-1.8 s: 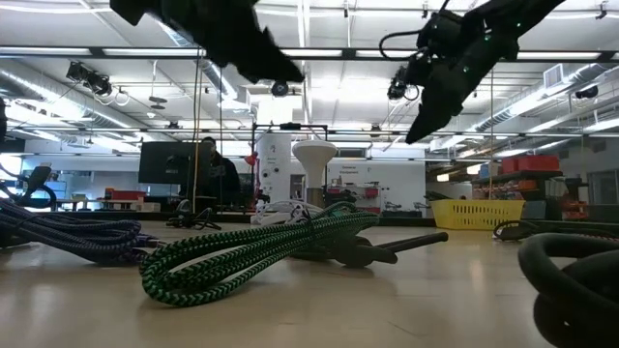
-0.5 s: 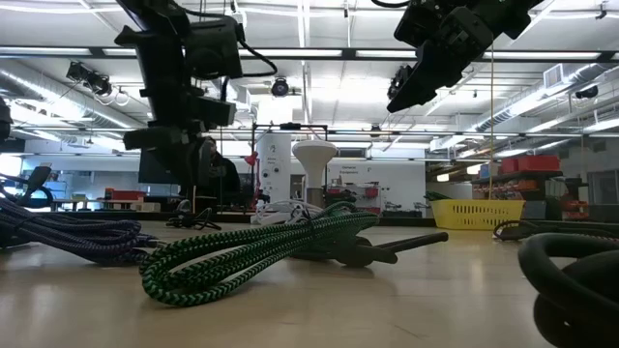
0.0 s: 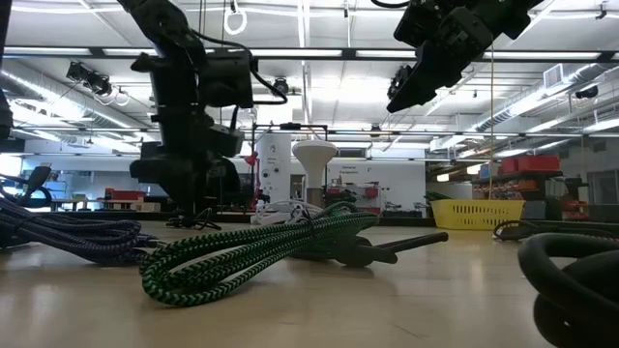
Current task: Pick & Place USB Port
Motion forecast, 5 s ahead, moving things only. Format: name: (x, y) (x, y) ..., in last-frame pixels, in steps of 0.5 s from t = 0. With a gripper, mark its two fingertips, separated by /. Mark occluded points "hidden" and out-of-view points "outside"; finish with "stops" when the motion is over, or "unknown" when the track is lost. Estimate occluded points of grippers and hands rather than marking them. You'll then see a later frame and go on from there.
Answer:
thin black cable bundle: (192, 221) (182, 223) (175, 189) (114, 102) hidden hidden hidden hidden hidden hidden hidden
robot's left gripper: (201, 206)/(190, 215) (193, 227)/(185, 232) (175, 207)/(174, 207) (133, 102)/(133, 102) outside outside outside outside outside outside (36, 152)/(21, 161)
robot's right gripper: (398, 101)/(392, 109) (396, 99)/(390, 107) (395, 101)/(389, 108) (392, 109)/(388, 113) (383, 101)/(380, 106) (378, 95)/(375, 101) stops

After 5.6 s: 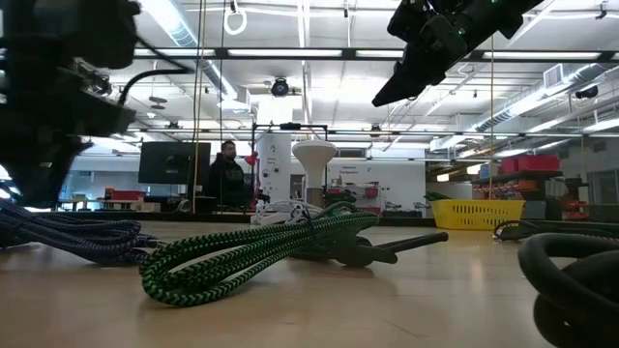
dark coiled cable: hidden hidden hidden hidden (130, 190) (208, 117) (286, 45) (315, 36) (332, 41) (341, 49) (383, 58)
robot's left gripper: (52, 202)/(38, 206) (91, 204)/(80, 207) (104, 220)/(91, 225) (98, 236)/(96, 237) (127, 183)/(127, 183) (229, 46)/(229, 46) (293, 8)/(293, 8) (333, 19)/(333, 19) (341, 24)/(341, 24) (340, 30)/(341, 28) (342, 47)/(342, 46)
robot's right gripper: (378, 99)/(375, 104) (373, 117)/(370, 121) (372, 116)/(369, 120) (372, 116)/(368, 120) (373, 116)/(370, 121) (363, 106)/(360, 110) (347, 80)/(345, 87) (339, 54)/(336, 62) (337, 46)/(335, 52) (340, 57)/(340, 58) (383, 68)/(382, 69)

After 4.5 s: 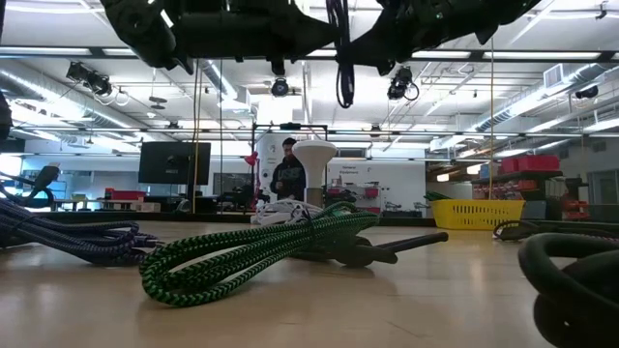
dark coiled cable: (341, 49) (383, 58) (413, 95) (437, 116) (448, 131) (460, 147) (466, 166) (470, 189) (473, 207) stops
robot's left gripper: (340, 30)/(341, 28) (342, 47)/(342, 46) (344, 58)/(344, 56) (343, 58)/(343, 56) (341, 69)/(341, 68) (338, 78)/(338, 76) stops
robot's right gripper: (340, 57)/(340, 58) (383, 68)/(382, 69) (414, 106)/(414, 106) (437, 126)/(438, 126) (463, 134)/(464, 133) (467, 150)/(468, 150) (474, 181)/(475, 181) (474, 192)/(474, 192) (472, 191)/(477, 187) (458, 168)/(463, 168) (443, 135)/(445, 138)

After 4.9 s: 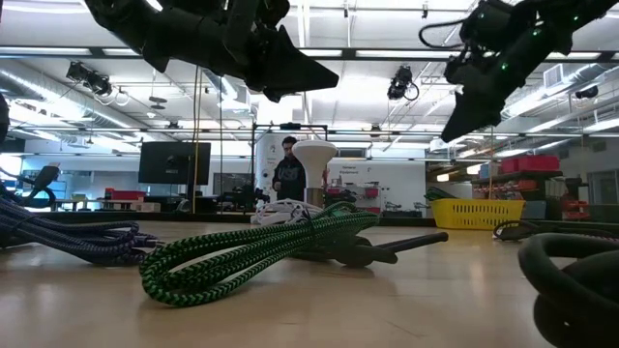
black looped cable: (559, 231) (559, 231) (559, 231) (559, 231) (545, 212) (508, 166) (472, 120) (451, 92) hidden hidden hidden
robot's left gripper: (337, 80)/(337, 79) (336, 82)/(336, 81) (336, 74)/(336, 72) (330, 49)/(329, 46) (331, 51)/(330, 49) (331, 51)/(330, 48) (335, 37)/(334, 34) outside outside outside outside
robot's right gripper: (443, 139)/(445, 142) (471, 132)/(471, 136) (521, 139)/(520, 146) (546, 195)/(548, 199) (556, 231)/(557, 229) (551, 242)/(552, 240) (526, 199)/(526, 199) (416, 14)/(416, 16) outside outside outside

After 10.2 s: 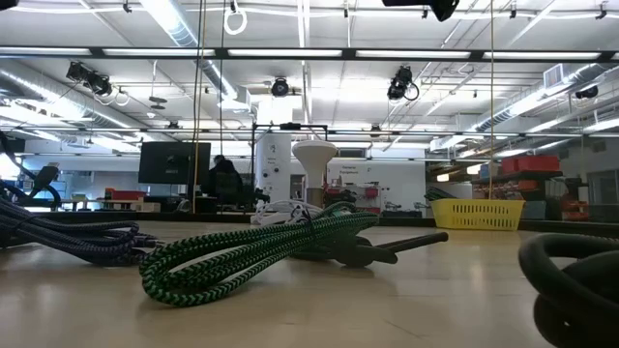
purple braided cable: (64, 234) (64, 234) (64, 234) (64, 234) (64, 234) (64, 234) (64, 234) (63, 235) (61, 237) (73, 206) (102, 148)
robot's left gripper: outside outside outside outside outside outside (82, 120)/(49, 104) (87, 229)/(41, 229) (50, 257)/(26, 258) (53, 213)/(46, 212) (109, 162)/(105, 161)
robot's right gripper: outside outside outside/(386, 5) outside/(385, 7) outside/(385, 7) outside/(385, 7) (390, 13)/(389, 26) (387, 5)/(386, 19) stops

